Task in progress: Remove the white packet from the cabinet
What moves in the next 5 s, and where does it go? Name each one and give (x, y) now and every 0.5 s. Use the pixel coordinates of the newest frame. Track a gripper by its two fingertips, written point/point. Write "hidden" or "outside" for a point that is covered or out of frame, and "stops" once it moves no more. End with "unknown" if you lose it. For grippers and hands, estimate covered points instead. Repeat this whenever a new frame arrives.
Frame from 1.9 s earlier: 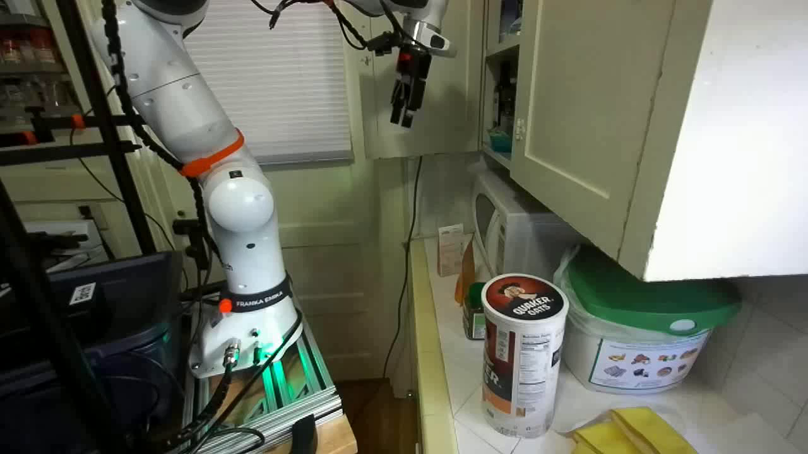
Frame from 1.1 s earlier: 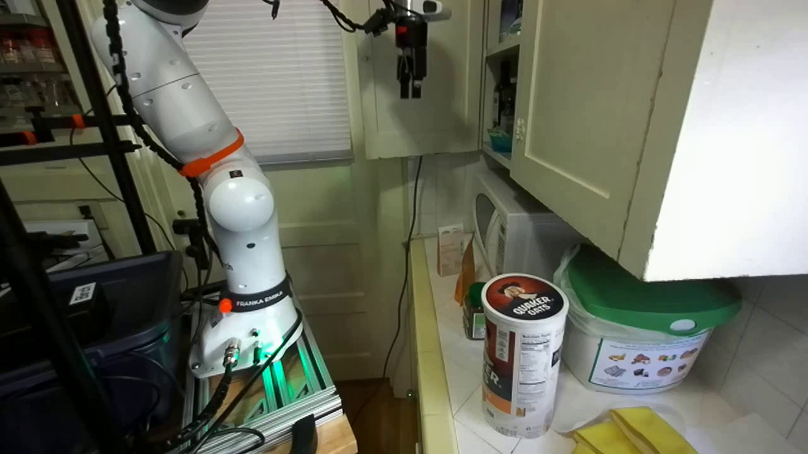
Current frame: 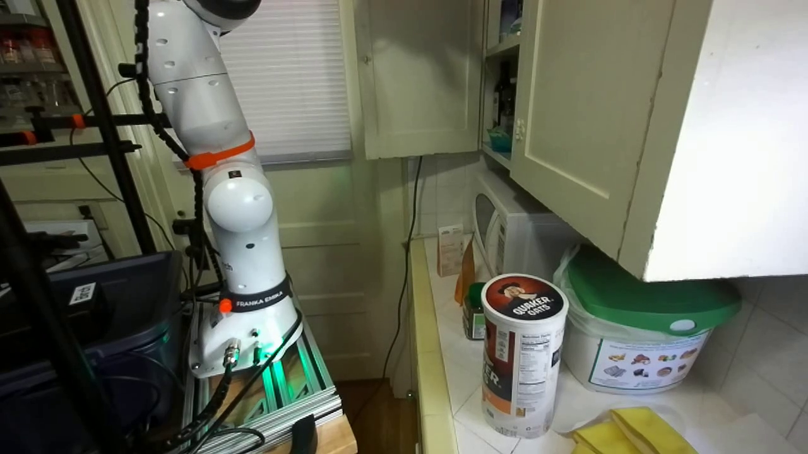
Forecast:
white and blue packet: hidden hidden hidden hidden hidden hidden (509, 5) (477, 5) (468, 14) (446, 58) (429, 87)
gripper: outside outside outside outside outside outside outside outside outside (463, 22)/(462, 22) (441, 57)/(440, 57)

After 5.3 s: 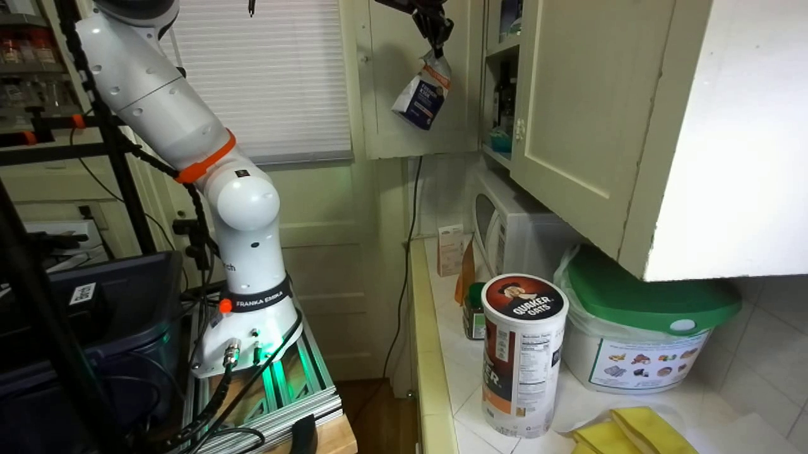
white and blue packet: (423, 93) (431, 125) (434, 157) (430, 164) (438, 185) (438, 194) (443, 209) (446, 217) (449, 221) (454, 225) (457, 228)
gripper: (440, 57)/(440, 57) (443, 90)/(442, 90) (439, 126)/(438, 126) (438, 131)/(437, 131) (445, 153)/(444, 153) (442, 161)/(441, 161) (446, 179)/(445, 179) (445, 185)/(444, 185) (452, 189)/(450, 189) (463, 195)/(462, 195) (456, 205)/(453, 205)

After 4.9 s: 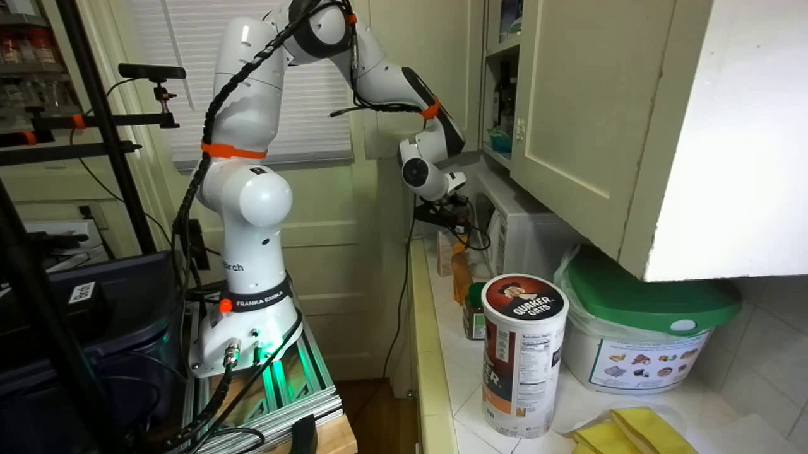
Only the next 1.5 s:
gripper: (456, 204)/(455, 204) (469, 186)/(456, 185) (468, 158)/(444, 158) (426, 186)/(405, 184)

